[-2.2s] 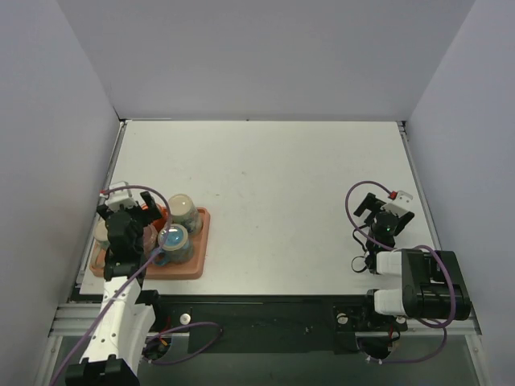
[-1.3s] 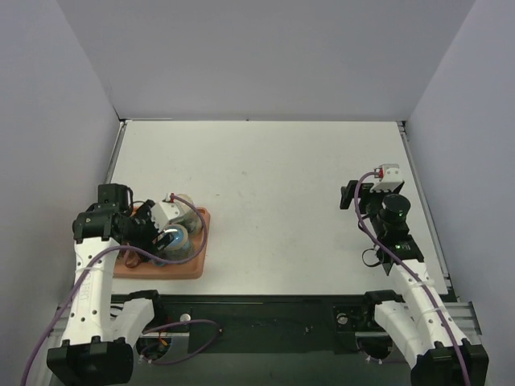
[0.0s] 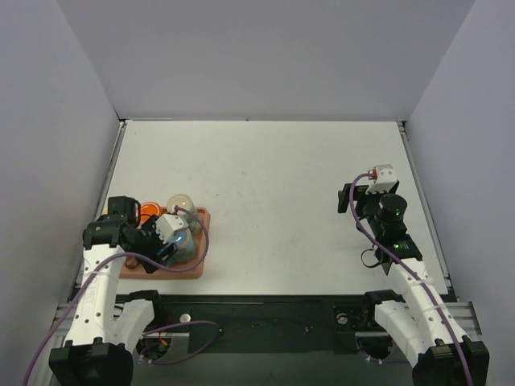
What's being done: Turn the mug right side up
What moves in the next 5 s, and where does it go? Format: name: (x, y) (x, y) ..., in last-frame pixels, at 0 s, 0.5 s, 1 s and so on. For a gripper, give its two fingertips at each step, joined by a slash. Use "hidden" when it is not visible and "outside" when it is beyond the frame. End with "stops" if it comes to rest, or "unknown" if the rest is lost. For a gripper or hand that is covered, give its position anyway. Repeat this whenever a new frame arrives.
blue butterfly mug: (178, 244) (178, 239) (177, 234) (182, 209) (196, 164) (215, 152) (235, 156) (255, 160) (308, 179) (379, 208) (382, 213)
robot's left gripper: (155, 247)/(165, 265) (158, 253)/(166, 263) (161, 251)/(165, 255) (165, 230)/(169, 234) (188, 169)/(192, 173) (199, 161)/(202, 165) (207, 163)/(209, 167) (207, 168)/(212, 175) (183, 165)/(203, 179) (164, 182)/(187, 192) (158, 208)/(175, 220)
robot's right gripper: (340, 192)/(370, 189) (339, 193)/(369, 190) (338, 195)/(368, 192) (304, 177)/(331, 174) (246, 154)/(263, 159) (219, 128)/(221, 130) (212, 130)/(212, 131) (221, 147)/(221, 146) (317, 171)/(321, 171) (368, 197)/(371, 198) (370, 206)/(374, 207)

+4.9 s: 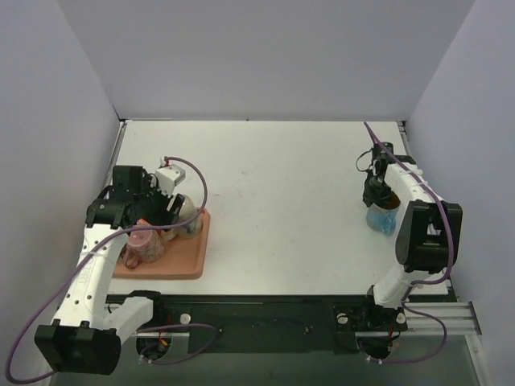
cream patterned mug: (183, 216) (184, 215) (185, 214) (185, 214) (185, 201) (197, 163) (207, 148) (252, 164) (323, 195) (352, 214) (352, 211)
robot's left gripper: (160, 207)/(178, 219) (156, 212)/(170, 226) (169, 223)/(177, 232) (172, 224)/(175, 227) (172, 215)/(176, 217) (190, 174)/(194, 174) (207, 164)/(208, 164) (208, 168)/(213, 169) (173, 184)/(195, 188) (172, 188)/(194, 194) (171, 186)/(193, 193)
robot's right gripper: (369, 206)/(373, 207) (368, 199)/(383, 201) (370, 184)/(387, 186) (358, 183)/(375, 184) (288, 192)/(312, 187) (226, 164)/(245, 163) (212, 147)/(219, 147) (210, 149)/(212, 148) (321, 191)/(325, 191) (337, 212)/(341, 212) (332, 209)/(346, 209)

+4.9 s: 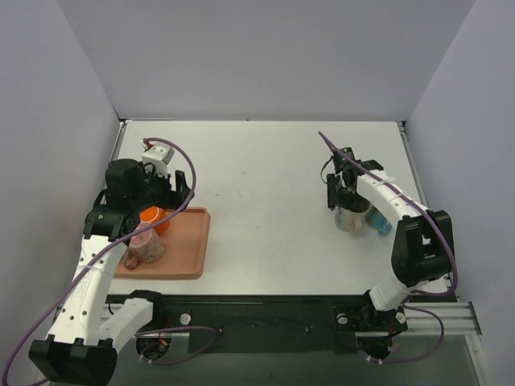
pink mug: (143, 243) (143, 243) (143, 243) (146, 243) (151, 242) (153, 242) (154, 242) (156, 241) (168, 236) (171, 233) (171, 233)
robot's left gripper: (172, 186)/(193, 192) (149, 200)/(173, 210) (118, 222)/(137, 234) (109, 235)/(120, 246) (119, 234)/(129, 245) (144, 246)/(153, 259) (132, 257)/(141, 270) (135, 248)/(145, 263) (147, 249)/(158, 263) (145, 245)/(156, 256) (145, 236)/(154, 249)
robot's right gripper: (333, 209)/(344, 209) (327, 194)/(358, 191) (317, 199)/(347, 188) (317, 198)/(346, 186) (316, 201)/(345, 188) (314, 201)/(343, 188) (313, 203)/(341, 189) (311, 204)/(339, 190) (310, 205)/(337, 191) stops

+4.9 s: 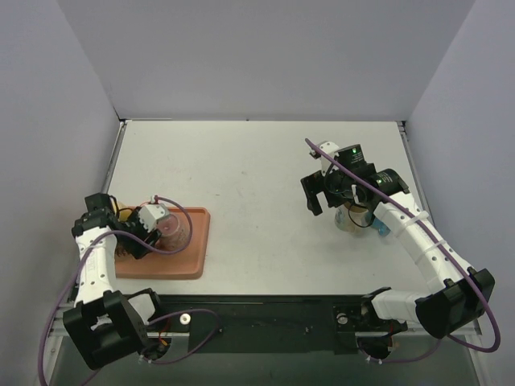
pink mug: (171, 233) (175, 234) (179, 228) (179, 228) (174, 230) (179, 211) (185, 187) (181, 181) (182, 202) (182, 199) (182, 186)
robot's left gripper: (144, 236)/(154, 249) (157, 245)/(161, 253) (162, 244)/(164, 247) (171, 233)/(174, 235) (171, 231)/(174, 233) (176, 209)/(180, 209) (182, 180)/(185, 178) (185, 169)/(186, 166) (187, 185)/(189, 183) (187, 187)/(189, 185) (187, 173)/(188, 171)
robot's right gripper: (308, 207)/(334, 192) (308, 209)/(334, 193) (307, 208)/(333, 194) (271, 197)/(297, 185) (266, 200)/(293, 188) (260, 214)/(285, 198) (222, 219)/(245, 193) (210, 213)/(232, 188) (206, 214)/(228, 188) (208, 223)/(231, 196) (189, 215)/(212, 189)

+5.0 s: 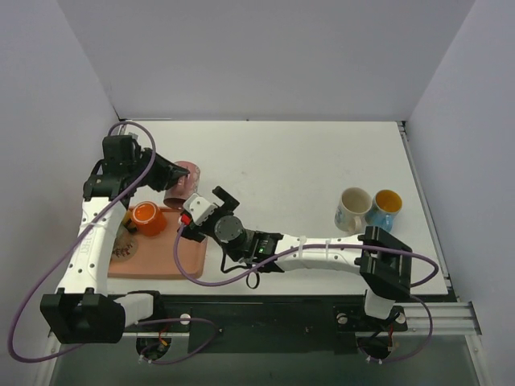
pink mug: (182, 186) (187, 182) (188, 182) (192, 188) (216, 211) (261, 217) (306, 209) (311, 218) stops
robot's left gripper: (187, 173)/(188, 171) (191, 171)/(192, 169) (191, 171)/(192, 168) (192, 173)/(193, 171) (203, 202)/(206, 192) (193, 196)/(202, 182) (182, 193)/(197, 187) (159, 193)/(177, 196) (134, 190)/(153, 194) (60, 220)/(84, 220) (88, 261)/(104, 269)
robot's right gripper: (189, 215)/(213, 189) (186, 200)/(209, 179) (192, 193)/(213, 177) (205, 190)/(207, 188) (225, 210)/(227, 208) (270, 207)/(272, 205) (321, 209)/(324, 208) (322, 213)/(325, 212) (317, 207)/(330, 201) (303, 190)/(325, 176) (294, 200)/(316, 184)

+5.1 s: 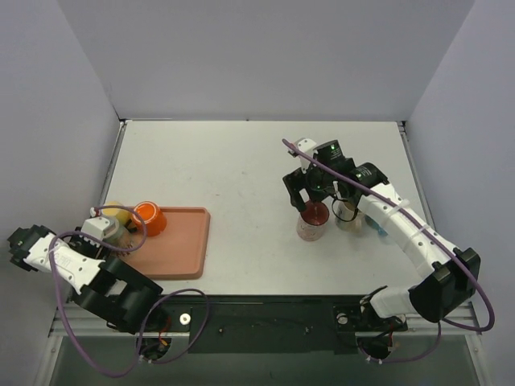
green and cream coral mug: (113, 238) (115, 238) (121, 236) (139, 218) (179, 188) (208, 165) (224, 155) (229, 156) (241, 169) (269, 198) (275, 209)
orange mug: (148, 219) (148, 219) (151, 219) (158, 218) (167, 221) stops
robot's left gripper: (91, 259)/(106, 269) (94, 251)/(106, 260) (108, 256)/(111, 258) (124, 228)/(127, 230) (172, 202)/(175, 202) (214, 179)/(215, 177) (217, 176)/(218, 174) (221, 172)/(221, 170) (214, 177)/(216, 171) (176, 187)/(189, 188) (149, 217)/(164, 222)
robot's right gripper: (292, 203)/(314, 187) (287, 207)/(310, 190) (284, 210)/(306, 193) (260, 214)/(281, 192) (239, 212)/(260, 186) (258, 184)/(286, 158) (257, 165)/(287, 141) (237, 149)/(253, 134) (257, 163)/(261, 160) (281, 199)/(284, 197) (287, 205)/(290, 204)

